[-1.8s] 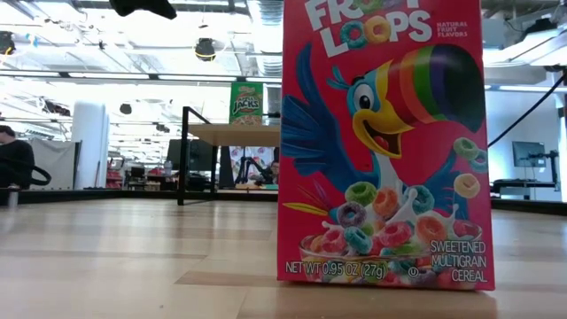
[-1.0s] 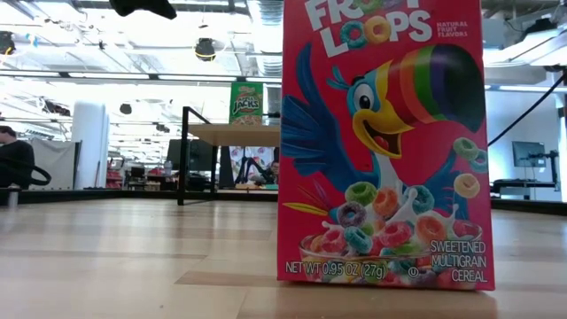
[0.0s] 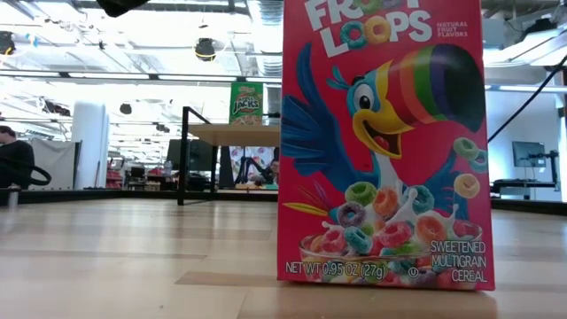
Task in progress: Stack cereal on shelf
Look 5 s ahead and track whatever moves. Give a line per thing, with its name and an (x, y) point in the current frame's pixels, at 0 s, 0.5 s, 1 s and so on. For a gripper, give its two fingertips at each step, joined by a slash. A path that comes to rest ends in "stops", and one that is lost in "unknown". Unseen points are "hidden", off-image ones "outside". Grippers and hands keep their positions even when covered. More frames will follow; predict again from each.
robot's left gripper: (128, 1)/outside (133, 5)/outside (162, 20)/outside (188, 2)/outside outside outside outside outside outside outside outside
robot's right gripper: (412, 38)/(405, 54) (416, 25)/(408, 45) (427, 8)/(415, 33) outside/(421, 25) outside/(423, 22) outside/(423, 22) outside/(423, 22) outside/(424, 22) outside/(428, 22) outside/(428, 24) (418, 3)/(424, 27)

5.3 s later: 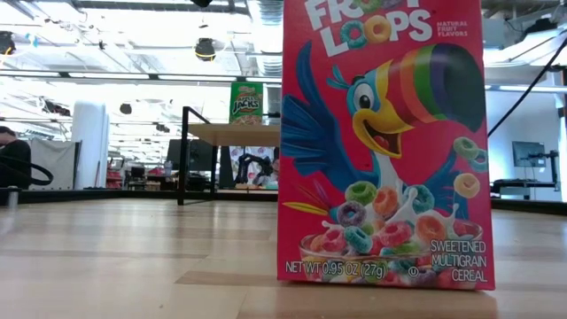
robot's left gripper: outside outside outside outside outside outside outside (311, 9)/outside (303, 14)/outside (312, 53)/outside (319, 55)/outside
robot's right gripper: (416, 6)/(421, 29) (410, 4)/(415, 28) (399, 1)/(405, 25) (396, 7)/(399, 29) (389, 33)/(391, 48) (401, 32)/(403, 48) (407, 26)/(408, 43) stops

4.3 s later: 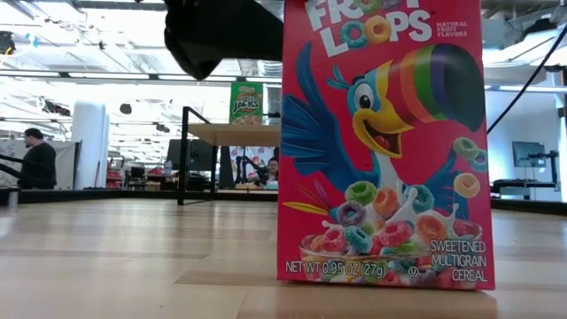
red Froot Loops box: (384, 124) (385, 124) (386, 123) (386, 123) (351, 88) (315, 52) (280, 17) (278, 24) (276, 31) (288, 47) (299, 62)
robot's left gripper: (308, 46)/outside (319, 53)/outside (319, 54)/outside (321, 45)/outside (324, 31)/outside outside outside (253, 21)/(257, 14) (259, 12)/(262, 4) (264, 27)/(265, 18) (280, 45)/(282, 36)
robot's right gripper: (407, 28)/(408, 45) (408, 29)/(409, 45) (408, 29)/(408, 45) (408, 29)/(408, 45) (407, 29)/(408, 45) (408, 28)/(409, 45) (407, 28)/(408, 45) (382, 16)/(384, 36) outside/(394, 25) outside/(392, 16) outside/(383, 14)

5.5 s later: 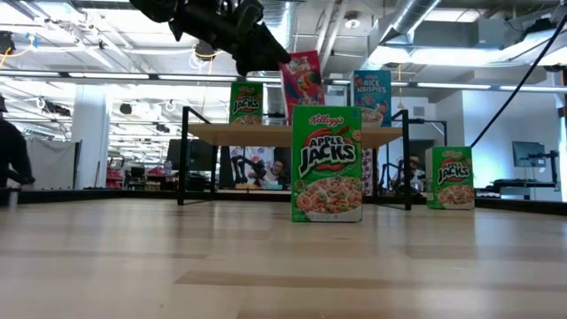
red Froot Loops box: (302, 87) (298, 92) (298, 91) (298, 91) (290, 95) (290, 95) (292, 93) (293, 93) (294, 93) stops
robot's left gripper: (286, 67)/(289, 59) (283, 72)/(286, 65) (283, 71)/(286, 65) (283, 70)/(286, 65) (282, 72)/(286, 65) (283, 69)/(287, 64) (278, 62)/(282, 56) (266, 68)/(269, 60) (268, 86)/(273, 80) stops
robot's right gripper: outside/(384, 5) outside/(375, 3) (347, 2)/(347, 19) (331, 29)/(330, 33) (316, 29)/(316, 32) (313, 40)/(311, 46) (308, 75)/(308, 75) (307, 51)/(308, 53) (306, 50)/(307, 51) (306, 42)/(306, 44) (305, 31)/(306, 34)

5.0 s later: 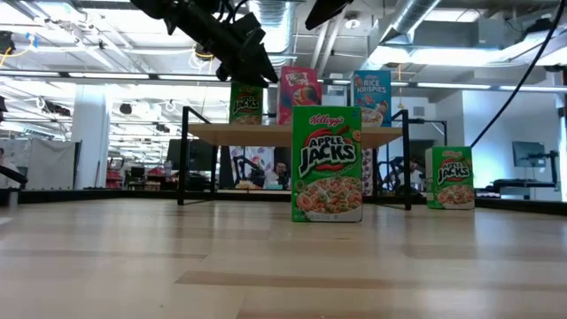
robot's left gripper: (267, 85)/(275, 81) (271, 91)/(279, 87) (273, 90)/(281, 85) (268, 90)/(277, 84) (261, 72)/(269, 64) (266, 82)/(276, 77) (268, 89)/(279, 85) (273, 86)/(283, 80) (273, 86)/(283, 80) (256, 67)/(266, 61) (231, 30)/(237, 19)
robot's right gripper: (305, 31)/(306, 34) (306, 32)/(307, 35) (307, 34)/(309, 36) (310, 37)/(312, 38) (311, 38)/(313, 39) (310, 36)/(312, 38) (311, 36)/(312, 38) (311, 36)/(312, 38) (311, 36)/(312, 38) (322, 35)/(324, 40) (339, 18)/(338, 30)

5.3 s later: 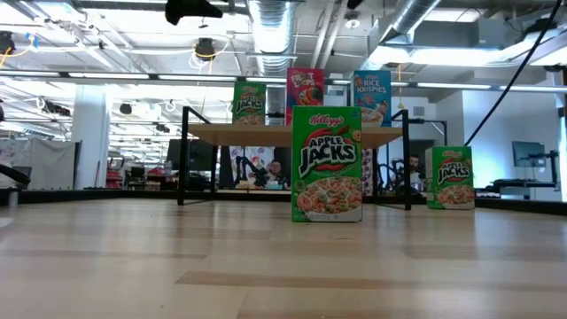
robot's right gripper: outside/(347, 17) outside/(366, 16) (364, 1)/(352, 28) (331, 44)/(322, 62) (328, 86)/(320, 100) (332, 111)/(325, 122) (336, 106)/(332, 118) (351, 115)/(347, 128) (352, 115)/(348, 128) (344, 115)/(342, 131) (347, 134)/(344, 144)

